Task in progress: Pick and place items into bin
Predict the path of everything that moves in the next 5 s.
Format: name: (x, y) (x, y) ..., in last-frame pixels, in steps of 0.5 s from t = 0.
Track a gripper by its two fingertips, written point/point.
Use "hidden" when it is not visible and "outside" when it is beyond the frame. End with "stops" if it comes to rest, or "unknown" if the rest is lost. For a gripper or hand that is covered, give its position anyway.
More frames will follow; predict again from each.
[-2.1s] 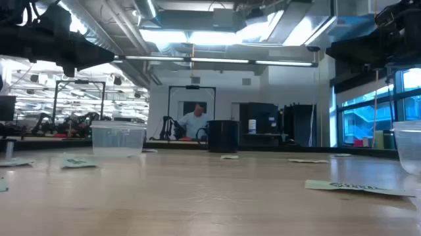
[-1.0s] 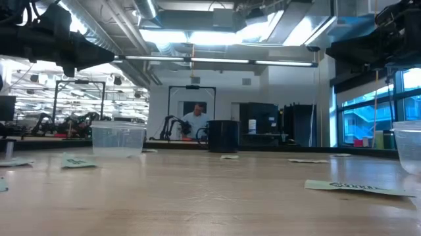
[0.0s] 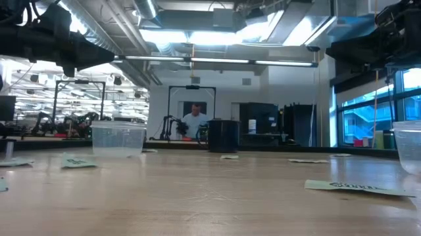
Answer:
robot's right gripper: (328, 47)/(324, 51) (328, 47)/(324, 51) (328, 47)/(324, 51) (330, 36)/(325, 42) (329, 43)/(324, 48) (322, 57)/(318, 62) (310, 115)/(305, 115) (315, 158)/(310, 156) (319, 169)/(314, 167) (318, 169)/(316, 169) (310, 136)/(309, 137)

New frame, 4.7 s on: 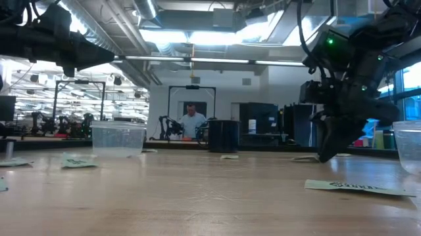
pale green tea packet: (309, 159) (309, 161) (309, 161) (309, 161) (309, 161) (306, 161) (304, 161) (298, 145) (291, 125) hidden hidden
robot's right gripper: (319, 164)/(317, 163) (307, 116)/(305, 116) (321, 146)/(320, 146) (323, 165)/(322, 165) (325, 165)/(322, 164) (313, 154)/(304, 152) (314, 171)/(307, 166) (313, 170)/(309, 168) (294, 138)/(292, 137) (353, 59)/(352, 60) outside

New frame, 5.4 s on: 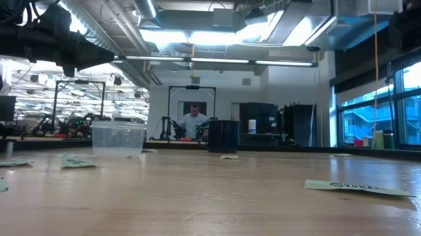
robot's right gripper: outside outside outside (347, 96)/(353, 96) (312, 100)/(318, 101) (311, 101)/(317, 102) (310, 101)/(320, 102) (305, 100)/(321, 101) (312, 122)/(330, 121) (327, 140)/(346, 136) (324, 152)/(345, 150)

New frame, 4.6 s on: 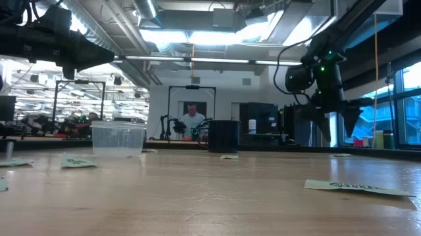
pale green tea packet: (341, 155) (341, 155) (341, 155) (341, 155) (338, 154) (336, 154) (336, 154) (335, 149) (338, 123) (341, 97) (374, 66)
robot's right gripper: (328, 141)/(347, 137) (328, 155)/(348, 152) (326, 158)/(347, 156) (326, 158)/(342, 157) (328, 161)/(338, 160) (326, 159)/(334, 158) (325, 158)/(334, 158) (327, 158)/(332, 158) (325, 150)/(327, 149) (327, 109)/(327, 109) (375, 52)/(376, 52)

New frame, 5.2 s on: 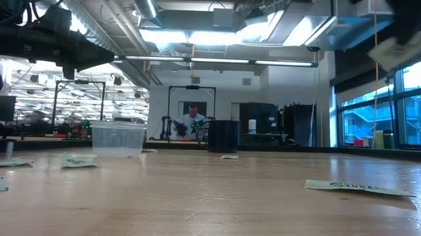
robot's right gripper: (408, 51)/(409, 51) outside outside outside outside outside (344, 59)/(346, 63) (301, 59)/(299, 65) (299, 57)/(295, 61) (291, 50)/(287, 53) (292, 45)/(282, 50)

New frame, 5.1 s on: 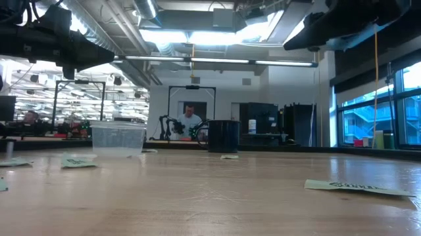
pale green tea packet: (359, 187) (359, 187) (359, 187) (359, 187) (359, 187) (359, 187) (359, 186) (366, 164) (384, 111) (398, 69) hidden
robot's right gripper: (292, 43)/(280, 47) (296, 32)/(279, 39) (308, 33)/(275, 46) (327, 143)/(300, 135) (356, 214)/(328, 187) (373, 231)/(348, 207) (371, 227)/(355, 211) (365, 215)/(354, 205) (365, 186)/(360, 182) outside outside

